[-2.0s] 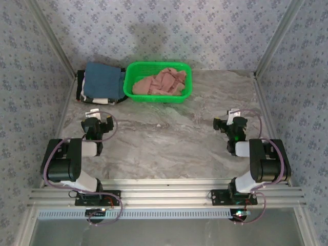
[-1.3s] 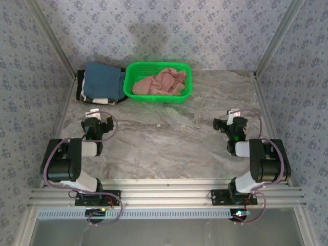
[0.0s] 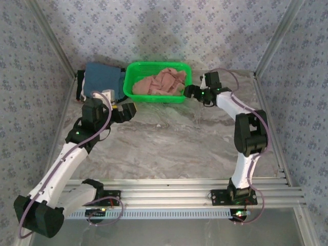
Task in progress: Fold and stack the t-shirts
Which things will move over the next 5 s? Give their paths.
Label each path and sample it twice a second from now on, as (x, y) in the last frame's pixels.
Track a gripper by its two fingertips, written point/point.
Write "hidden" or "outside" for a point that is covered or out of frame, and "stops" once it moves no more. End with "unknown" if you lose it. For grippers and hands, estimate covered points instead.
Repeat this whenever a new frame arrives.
green plastic basket: (158, 82) (158, 82) (166, 94) (170, 102) (175, 109) (210, 108) (242, 108) (251, 103) (251, 97) (249, 89) (248, 90)
pink t-shirt: (161, 84) (161, 84) (170, 96) (174, 103) (179, 110) (143, 96) (125, 117) (132, 120) (132, 122) (133, 124) (147, 115)
robot's left gripper: (117, 107)/(133, 105) (119, 110)/(135, 109) (145, 91)/(161, 94) (152, 110)/(167, 115) (164, 112)/(164, 112) (126, 64)/(127, 64) (121, 86)/(122, 87) (126, 92)/(127, 93) (129, 97)/(130, 97) (131, 100)/(132, 101) (145, 86)/(145, 87)
robot's right gripper: (186, 93)/(199, 98) (186, 90)/(189, 92) (194, 104)/(196, 106) (199, 119)/(201, 120) (201, 125)/(203, 126) (226, 133)/(226, 136) (240, 138)/(239, 141) (243, 130)/(243, 132) (243, 122)/(242, 125) (236, 106)/(234, 122) (214, 97)/(220, 112)

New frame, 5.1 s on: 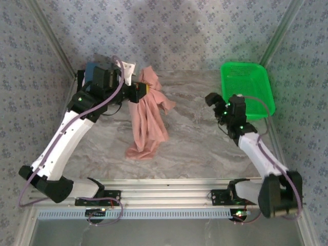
pink t-shirt: (149, 114) (148, 116) (146, 119) (141, 126) (145, 133) (147, 134) (151, 132) (159, 126) (166, 121) (166, 127) (166, 132)
robot's left gripper: (146, 87)/(146, 87) (146, 88)/(147, 88) (141, 91)/(142, 91) (126, 93)/(132, 91) (124, 108)/(132, 104) (127, 113)/(139, 110) (138, 114)/(144, 114) (117, 79)/(117, 79) (120, 131)/(121, 130) (106, 131)/(117, 124) (123, 130)/(130, 126)
robot's right gripper: (208, 97)/(216, 111) (165, 139)/(178, 132) (155, 133)/(158, 131) (161, 124)/(162, 124) (186, 123)/(187, 123) (196, 149)/(196, 149) (197, 148)/(197, 148) (214, 119)/(214, 119) (222, 135)/(223, 135) (224, 140)/(224, 140) (223, 144)/(224, 144)

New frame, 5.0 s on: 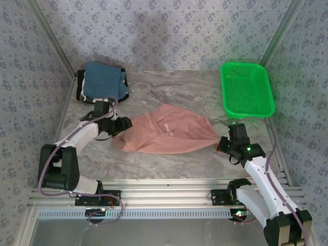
robot's left gripper: (124, 130)/(131, 126) (136, 151)/(138, 150) (119, 142)/(127, 138) (125, 132)/(131, 128) (128, 131)/(133, 128) (133, 120)/(133, 120) (126, 112)/(126, 112) (131, 113)/(131, 113) (151, 141)/(153, 141) (139, 137)/(149, 138) (143, 135)/(153, 141)

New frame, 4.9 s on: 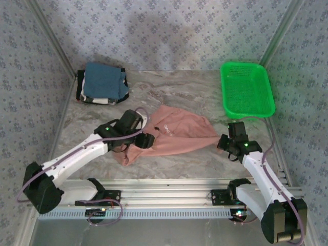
pink t-shirt: (165, 135) (165, 135) (165, 135) (165, 135) (161, 133) stops
robot's left gripper: (141, 136)/(151, 140) (148, 142)/(152, 152) (152, 145)/(153, 155) (153, 149)/(153, 149) (131, 114)/(131, 114) (112, 105)/(112, 105) (113, 111)/(113, 111) (114, 113)/(114, 113) stops
robot's right gripper: (224, 142)/(225, 143) (223, 141)/(224, 141) (222, 141)/(222, 141) (222, 140)/(222, 141) (221, 138)/(221, 139) (201, 136)/(202, 136) (197, 132)/(206, 131) (191, 145)/(199, 146) (192, 139)/(199, 140) stops

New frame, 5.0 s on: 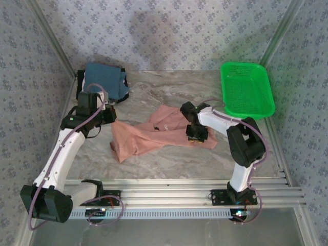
pink t-shirt: (161, 133) (161, 133) (142, 114) (151, 89) (149, 101) (197, 136) (216, 149) (217, 148) (218, 148) (198, 144) (188, 142)
robot's left gripper: (114, 113)/(114, 113) (113, 113)/(113, 113) (96, 73)/(96, 73) (65, 23)/(66, 23) (41, 22)/(42, 22) (14, 13)/(15, 13) (102, 61)/(106, 60) (170, 134)/(179, 135) (175, 155)/(184, 157) (159, 136)/(164, 137) (132, 112)/(139, 111)
robot's right gripper: (194, 140)/(199, 141) (197, 143)/(198, 143) (210, 104)/(210, 104) (231, 69)/(232, 69) (244, 72)/(244, 72) (246, 70)/(246, 70) (232, 76)/(232, 77) (234, 77)/(234, 77) (233, 79)/(233, 79) (233, 81)/(233, 82) (229, 92)/(230, 92)

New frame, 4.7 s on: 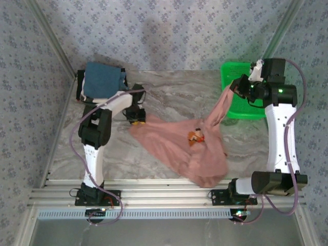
pink t-shirt: (189, 142) (187, 141) (185, 140) (183, 139) (183, 139) (183, 139) (181, 131) (170, 92) (158, 82) (151, 104) (153, 113)
robot's left gripper: (138, 124)/(143, 123) (142, 108)/(152, 107) (166, 161)/(176, 159) (173, 167)/(182, 164) (176, 172)/(183, 170) (181, 170)/(182, 169) (171, 125)/(171, 125) (104, 34)/(104, 34) (66, 16)/(66, 16) (25, 6)/(25, 6) (36, 9)/(36, 9)
robot's right gripper: (231, 87)/(232, 87) (230, 94)/(230, 94) (230, 97)/(230, 97) (230, 98)/(230, 99) (230, 98)/(230, 99) (230, 99)/(230, 99) (230, 88)/(230, 88) (240, 42)/(240, 43) (251, 37)/(251, 37) (259, 47)/(259, 47) (244, 56)/(244, 56)

